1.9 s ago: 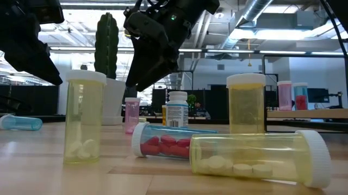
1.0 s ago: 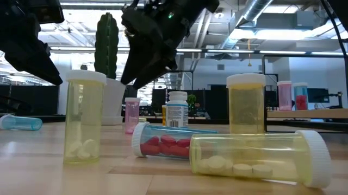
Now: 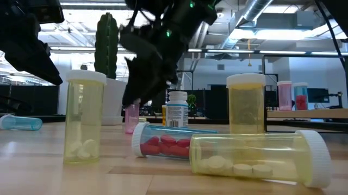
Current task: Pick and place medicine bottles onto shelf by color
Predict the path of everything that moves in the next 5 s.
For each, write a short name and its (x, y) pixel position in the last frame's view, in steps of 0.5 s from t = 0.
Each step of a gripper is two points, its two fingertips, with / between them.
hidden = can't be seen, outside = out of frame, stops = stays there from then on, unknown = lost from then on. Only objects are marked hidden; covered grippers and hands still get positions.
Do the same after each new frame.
pink pill bottle: (132, 115) (140, 105) (147, 94) (194, 81) (279, 68) hidden hidden hidden hidden hidden hidden
robot's left gripper: (61, 83)/(57, 76) (61, 82)/(58, 76) (64, 81)/(61, 75) (73, 75)/(72, 67) (104, 65)/(106, 57) (141, 49)/(145, 41) (157, 32)/(163, 23) (159, 26)/(164, 15) (154, 7)/outside (148, 1)/outside (145, 4)/outside
robot's right gripper: (126, 104)/(139, 106) (125, 112)/(138, 112) (131, 110)/(136, 110) (179, 60)/(181, 64) (299, 57)/(300, 63) outside outside outside outside outside outside

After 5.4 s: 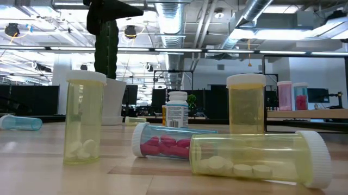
robot's left gripper: (144, 12)/outside (144, 13)/outside (144, 13)/outside (144, 13)/outside (143, 15)/outside (142, 16)/(148, 1) stops

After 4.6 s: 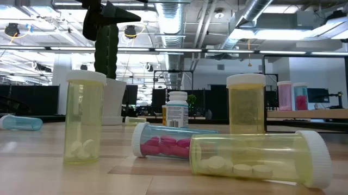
yellow pill bottle: (246, 117) (246, 117) (246, 117) (246, 117) (246, 117) (246, 117) (246, 117) (240, 116) (243, 116) (259, 96) hidden
robot's right gripper: outside outside outside outside (268, 43)/(226, 55) (274, 31)/(222, 49) (298, 21)/(228, 45) (263, 66)/(209, 77) (269, 95)/(212, 100) (272, 108)/(242, 110) (339, 19)/(303, 31)

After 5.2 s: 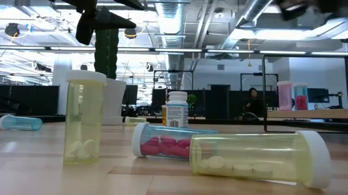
robot's left gripper: (136, 25)/(143, 10) (135, 23)/(142, 8) (136, 15)/outside (136, 16)/outside (136, 16)/outside (136, 16)/outside (137, 15)/outside (137, 16)/outside (139, 16)/outside (140, 15)/outside (133, 8)/outside
robot's right gripper: outside outside outside outside outside outside outside outside outside/(196, 8) outside/(137, 26) (80, 17)/(91, 52)

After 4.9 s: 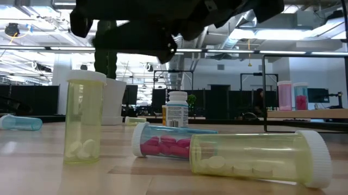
yellow bottle with white pills: (84, 116) (84, 116) (88, 116) (92, 115) (137, 72) (268, 21) hidden hidden hidden hidden hidden
robot's left gripper: (134, 8)/outside (132, 9)/outside (131, 11)/outside (130, 13)/outside (130, 13)/outside (130, 15)/outside (128, 18)/(134, 1) (128, 21)/(135, 5) stops
robot's right gripper: (92, 10)/(99, 45) (56, 32)/(75, 63) (81, 78)/(95, 96) (84, 82)/(93, 94) (127, 65)/(124, 78) outside outside outside outside outside outside

